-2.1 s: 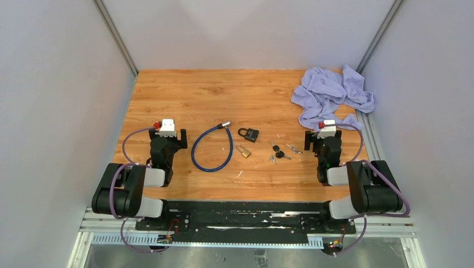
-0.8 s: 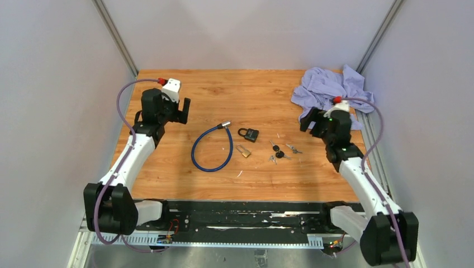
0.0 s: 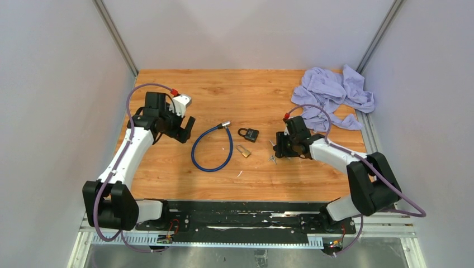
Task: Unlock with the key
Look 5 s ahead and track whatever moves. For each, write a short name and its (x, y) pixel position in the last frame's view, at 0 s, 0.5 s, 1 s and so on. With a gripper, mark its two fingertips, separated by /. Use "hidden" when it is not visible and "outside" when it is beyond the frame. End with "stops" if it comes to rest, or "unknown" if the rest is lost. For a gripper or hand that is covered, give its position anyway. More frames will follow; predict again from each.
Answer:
bunch of black-headed keys: (280, 153) (280, 153) (280, 153) (275, 152) (254, 151) (238, 157) (231, 162) (227, 159) (221, 155) stops
robot's left gripper: (172, 126)/(190, 136) (174, 128)/(191, 139) (176, 129)/(192, 140) (182, 128)/(197, 140) (200, 131)/(209, 150) (208, 137)/(209, 160) (215, 144)/(213, 160) (215, 148)/(214, 152) (212, 144)/(212, 144) (216, 141)/(216, 141) (216, 139)/(216, 139)
robot's right gripper: (276, 154)/(285, 154) (275, 150)/(283, 150) (277, 152)/(278, 152) (274, 148)/(275, 148) (251, 148)/(251, 148) (236, 158)/(236, 158) (229, 162)/(229, 162) (225, 159)/(225, 159) (222, 154)/(226, 151) (220, 145)/(223, 144) (221, 147)/(222, 148)

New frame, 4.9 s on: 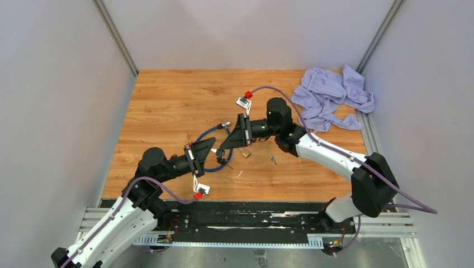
black padlock: hidden hidden hidden hidden (249, 134) (249, 134) (249, 134) (249, 134) (245, 130) (239, 123) (238, 116)
bunch of black-headed keys: (221, 157) (221, 155) (220, 154) (243, 150) (274, 145) (291, 145) (293, 146) (293, 146) (293, 146) (293, 145) (285, 142)
robot's left gripper: (216, 139)/(216, 139) (215, 136)/(215, 136) (214, 134)/(214, 134) (211, 124)/(207, 144) (225, 126)/(223, 150) (240, 128)/(235, 142) (250, 124)/(241, 141) (257, 127)/(249, 142) (254, 133)/(250, 142) (250, 122)/(244, 132) (238, 121)/(234, 133)
robot's right gripper: (220, 147)/(221, 147) (221, 148)/(221, 148) (217, 148)/(217, 148) (227, 147)/(227, 147) (269, 137)/(269, 137) (293, 141)/(294, 141) (295, 142)/(295, 142) (295, 141)/(295, 142) (295, 141)/(296, 141) (295, 140)/(296, 140) (287, 137)/(288, 137)

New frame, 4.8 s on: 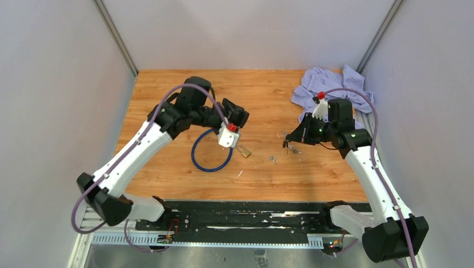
black padlock: (238, 116) hidden hidden hidden hidden (230, 140) (230, 140) (230, 140) (233, 138) (237, 134) hidden
robot's left gripper: (243, 111)/(238, 124) (238, 122)/(233, 135) (229, 138)/(226, 149) (234, 137)/(232, 147) (236, 123)/(232, 143) (214, 62)/(221, 86) (222, 125)/(213, 142) (229, 130)/(218, 143) (230, 136)/(226, 141) (233, 131)/(232, 132) (214, 134)/(212, 135)

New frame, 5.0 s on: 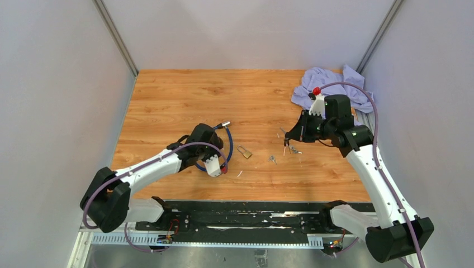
robot's left gripper: (212, 135)/(210, 136) (203, 144)/(201, 145) (211, 141)/(199, 149) (210, 145)/(200, 152) (210, 149)/(203, 154) (208, 150)/(200, 157) (205, 147)/(202, 150) (209, 138)/(208, 142) (209, 153)/(208, 157) (213, 146)/(208, 164) (210, 147)/(206, 158)

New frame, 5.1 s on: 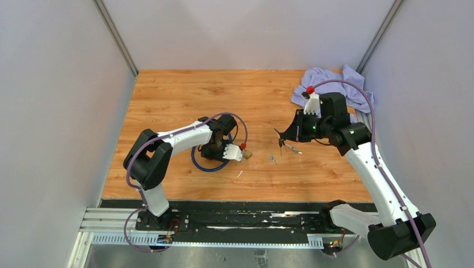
black padlock: hidden hidden (215, 127) (214, 123) (216, 132) (222, 134) stops
bunch of black-headed keys: (281, 141) (281, 141) (277, 142) (259, 146) (257, 146) (253, 147) stops
robot's left gripper: (210, 148)/(207, 157) (208, 151)/(206, 156) (214, 127)/(215, 132) (218, 118)/(217, 123) (219, 129)/(217, 134) (227, 132)/(225, 137) stops
robot's right gripper: (283, 136)/(283, 136) (283, 136)/(283, 136) (277, 137)/(277, 137) (257, 140)/(257, 140) (255, 141)/(255, 140) (252, 139)/(252, 138) (245, 145)/(246, 144) stops

